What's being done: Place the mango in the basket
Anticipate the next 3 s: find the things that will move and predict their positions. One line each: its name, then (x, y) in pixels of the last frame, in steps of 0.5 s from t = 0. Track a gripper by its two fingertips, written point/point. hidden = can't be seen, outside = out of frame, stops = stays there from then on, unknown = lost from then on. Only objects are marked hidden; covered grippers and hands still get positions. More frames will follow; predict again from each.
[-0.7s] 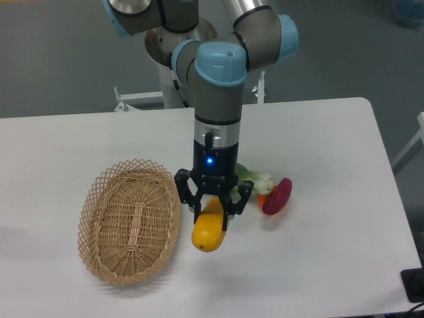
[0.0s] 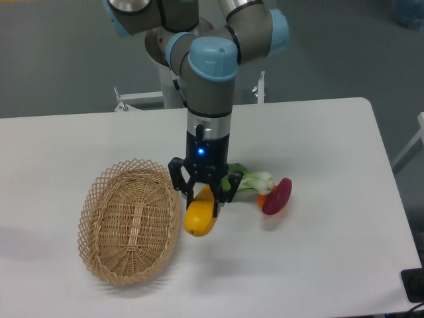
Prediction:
yellow mango: (201, 211) (178, 208) (143, 214) (134, 219) (129, 223) stops
gripper: (213, 214)/(193, 209) (192, 208)/(173, 203) (155, 215)/(137, 210) (136, 216)/(113, 210) (152, 214)/(118, 206) (159, 213)/(125, 205) (172, 205)/(138, 194)

